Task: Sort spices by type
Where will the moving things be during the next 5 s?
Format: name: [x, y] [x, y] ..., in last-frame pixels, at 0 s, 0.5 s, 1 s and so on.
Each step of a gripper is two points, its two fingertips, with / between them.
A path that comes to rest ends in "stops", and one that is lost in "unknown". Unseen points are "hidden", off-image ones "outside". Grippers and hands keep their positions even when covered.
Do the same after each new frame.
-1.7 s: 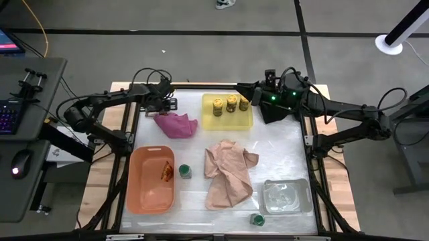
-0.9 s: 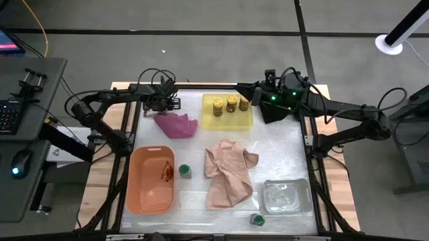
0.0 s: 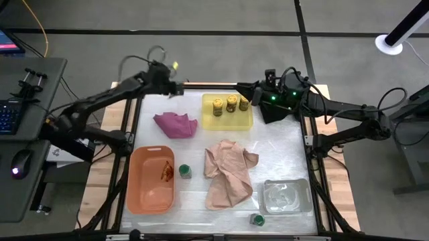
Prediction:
brown and orange spice packet: [168, 92] [180, 95] [191, 98] [203, 100] [214, 100] [217, 103] [227, 116] [218, 131] [217, 132] [216, 131] [207, 129]
robot's left gripper: [179, 88]/[179, 88] [178, 82]/[178, 82] [185, 93]/[185, 93] [190, 98]/[190, 98] [202, 97]/[202, 97] [202, 99]/[201, 100] [193, 103]/[192, 110] [208, 116]/[207, 130] [214, 123]/[214, 136] [213, 127]/[213, 135] [213, 132]/[213, 132]
robot's right gripper: [234, 86]/[237, 84] [228, 92]/[229, 86] [225, 104]/[222, 97] [222, 104]/[216, 97] [221, 108]/[215, 102] [221, 107]/[221, 106] [230, 118]/[230, 118] [217, 134]/[217, 134] stops

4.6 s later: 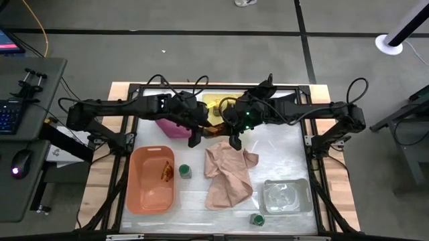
brown and orange spice packet: [216, 131] [204, 129] [188, 125] [169, 132] [156, 150] [136, 168] [128, 178] [139, 175] [153, 154] [162, 123] [150, 125]
robot's left gripper: [213, 128]/[213, 134] [209, 133]/[209, 133] [187, 127]/[187, 127] [168, 134]/[168, 134] [156, 153]/[156, 153] [130, 166]/[130, 166] [129, 180]/[129, 180] [134, 184]/[134, 184] [160, 160]/[160, 160] [164, 120]/[164, 120] [147, 125]/[147, 125]
robot's right gripper: [216, 133]/[216, 133] [216, 132]/[217, 128] [230, 119]/[234, 109] [228, 117]/[232, 108] [222, 122]/[227, 116] [195, 150]/[197, 144] [189, 174]/[190, 166] [193, 163]/[196, 157] [192, 150]/[196, 146] [193, 157]/[198, 151] [191, 147]/[193, 141]

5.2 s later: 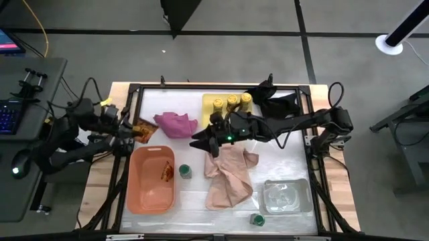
brown and orange spice packet: [144, 131] [144, 131] [143, 132] [143, 133] [156, 143] [149, 163] [146, 172] [147, 175] [150, 174] [154, 186] [156, 194]
robot's left gripper: [143, 132]/[143, 132] [138, 146]/[138, 146] [141, 143]/[141, 143] [143, 136]/[143, 136] [156, 145]/[156, 145] [147, 169]/[147, 169] [145, 175]/[145, 175] [145, 179]/[145, 179] [150, 177]/[150, 177] [154, 175]/[150, 180] [153, 159]/[146, 169]
robot's right gripper: [190, 144]/[191, 138] [189, 137]/[192, 132] [189, 135]/[192, 130] [189, 135]/[192, 130] [189, 137]/[192, 132] [189, 147]/[192, 142] [190, 147]/[193, 142] [190, 143]/[193, 140] stops

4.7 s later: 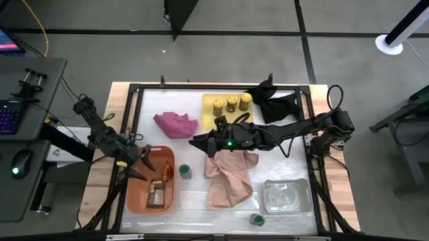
brown and orange spice packet: [167, 171] [166, 171] [165, 171] [162, 171] [156, 171] stops
robot's left gripper: [155, 172]/[148, 181] [156, 157]/[150, 168] [172, 176]/[172, 176] [156, 166]/[156, 166] [169, 162]/[169, 162] [163, 145]/[162, 152] [160, 136]/[159, 147] [164, 140]/[163, 151] [164, 139]/[163, 151] [155, 111]/[155, 124] [174, 125]/[173, 135]
robot's right gripper: [189, 141]/[193, 138] [189, 142]/[193, 137] [190, 146]/[193, 140] [191, 150]/[194, 143] [188, 151]/[192, 144] [176, 161]/[179, 150] [181, 176]/[181, 161] [185, 181]/[184, 166] [182, 179]/[182, 166] [194, 165]/[195, 156] [247, 174]/[250, 166]

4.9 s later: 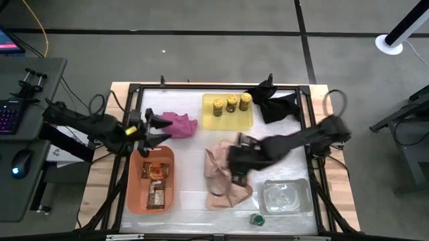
robot's right gripper: [233, 167]/[236, 158] [270, 193]/[272, 184] [263, 192]/[264, 183] [262, 190]/[262, 180] [264, 196]/[266, 177] [248, 209]/[251, 190] [249, 231]/[252, 211] [255, 229]/[261, 210] [254, 229]/[259, 211] [255, 226]/[258, 215] [257, 218]/[261, 207]

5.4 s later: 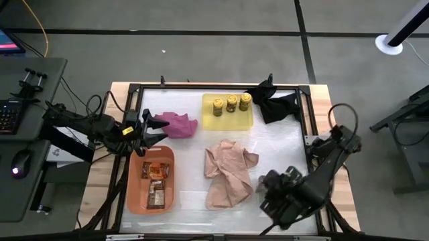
robot's right gripper: [266, 193]/[272, 185] [292, 201]/[297, 191] [278, 193]/[281, 184] [275, 190]/[277, 180] [273, 190]/[274, 179] [272, 189]/[275, 179] [271, 188]/[274, 178] [272, 188]/[275, 177] [272, 188]/[275, 177] [272, 194]/[276, 176] [264, 179]/[272, 161]

